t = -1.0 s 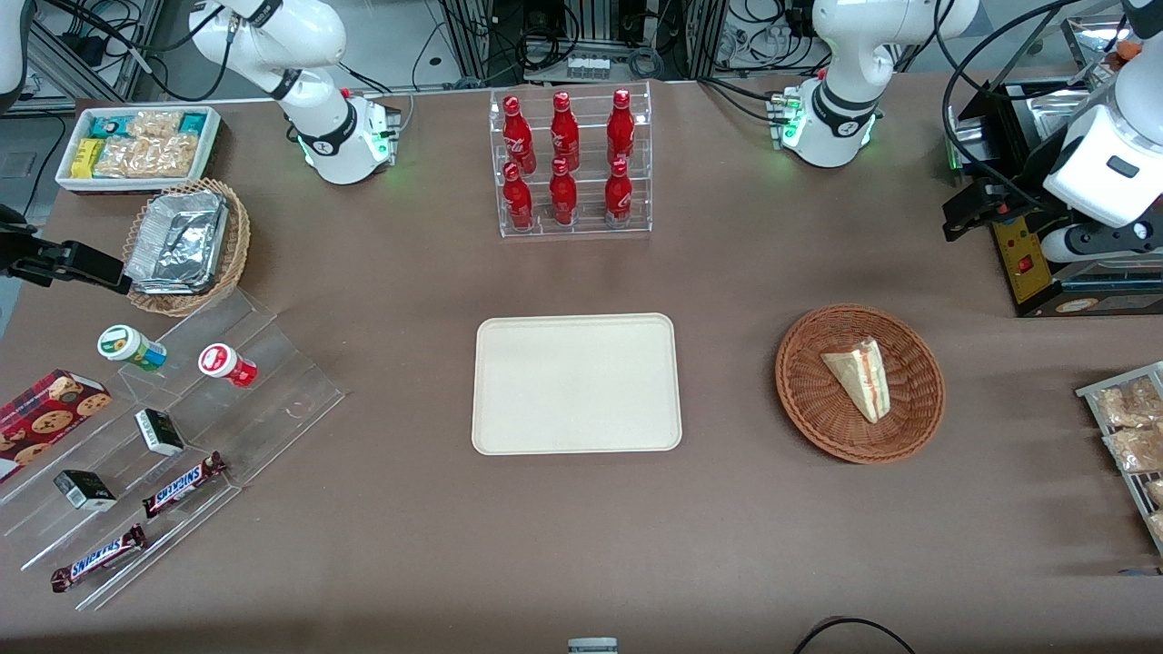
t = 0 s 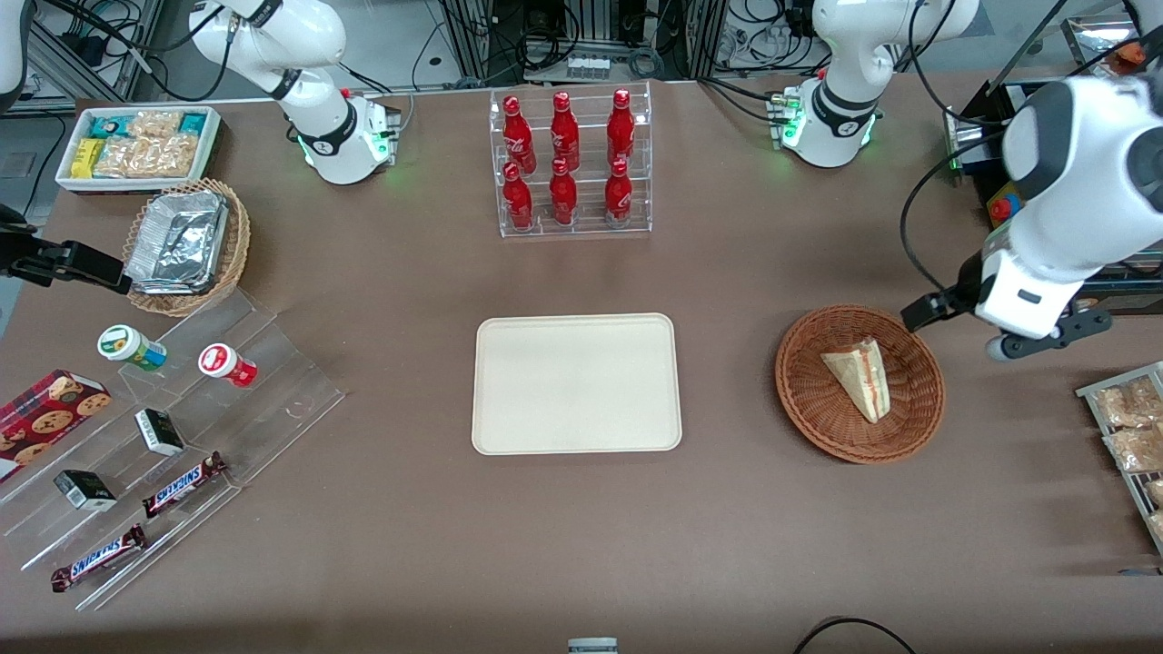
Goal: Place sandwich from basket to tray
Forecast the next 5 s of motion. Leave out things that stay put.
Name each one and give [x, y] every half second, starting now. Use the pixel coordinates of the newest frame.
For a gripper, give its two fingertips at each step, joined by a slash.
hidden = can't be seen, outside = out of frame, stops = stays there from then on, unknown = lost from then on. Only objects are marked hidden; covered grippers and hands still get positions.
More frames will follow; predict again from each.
triangular sandwich: [860, 378] [860, 378] [860, 378] [860, 378] [851, 378] [818, 377] [785, 376] [739, 380] [682, 389] [625, 398] [612, 400]
gripper: [910, 325]/[967, 306] [887, 355]/[934, 327] [853, 362]/[898, 338] [842, 368]/[884, 345] [842, 370]/[870, 355] [858, 365]/[871, 358] [816, 354]/[826, 351] [708, 345]/[718, 344] [640, 361]/[650, 361] [614, 379]/[623, 379] [610, 381]/[622, 381]

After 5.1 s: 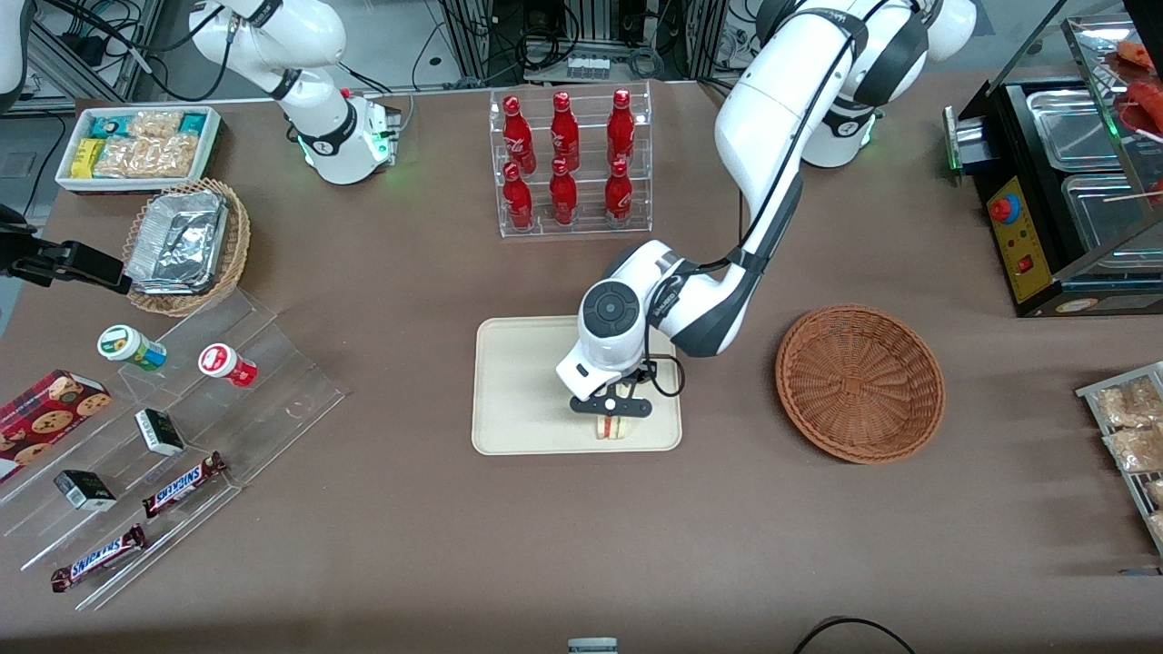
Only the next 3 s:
gripper: [607, 381]/[626, 382] [591, 384]/[640, 387] [621, 402]/[674, 400] [705, 418]/[761, 412] [791, 410]/[850, 402] [857, 371]/[922, 361] [940, 279]/[1011, 265]

